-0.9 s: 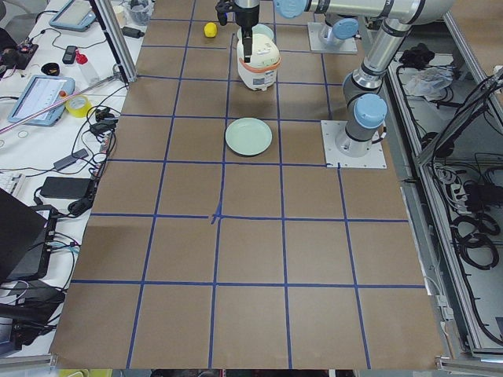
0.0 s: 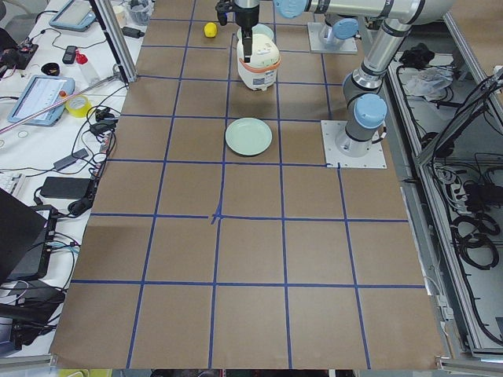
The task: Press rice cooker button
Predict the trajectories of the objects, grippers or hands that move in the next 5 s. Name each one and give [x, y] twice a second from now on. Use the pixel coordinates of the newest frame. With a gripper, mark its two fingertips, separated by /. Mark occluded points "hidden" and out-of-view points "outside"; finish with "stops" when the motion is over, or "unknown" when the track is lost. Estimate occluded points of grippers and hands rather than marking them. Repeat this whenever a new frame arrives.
right gripper: [248, 31]/[248, 28] [248, 30]/[248, 29] [248, 30]/[248, 29] [248, 32]/[248, 32] [248, 36]/[248, 35] [248, 40]/[248, 40] [249, 43]/[249, 43] stops

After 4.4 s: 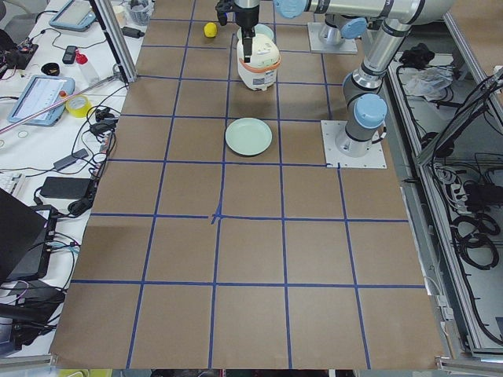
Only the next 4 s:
white rice cooker lid: [259, 50] [260, 46] [261, 42] [263, 39] [265, 39] stops
right gripper: [249, 49]/[249, 48] [249, 47]/[249, 46] [249, 45]/[249, 44] [248, 42]/[248, 42] [248, 37]/[248, 37] [248, 32]/[248, 31] stops

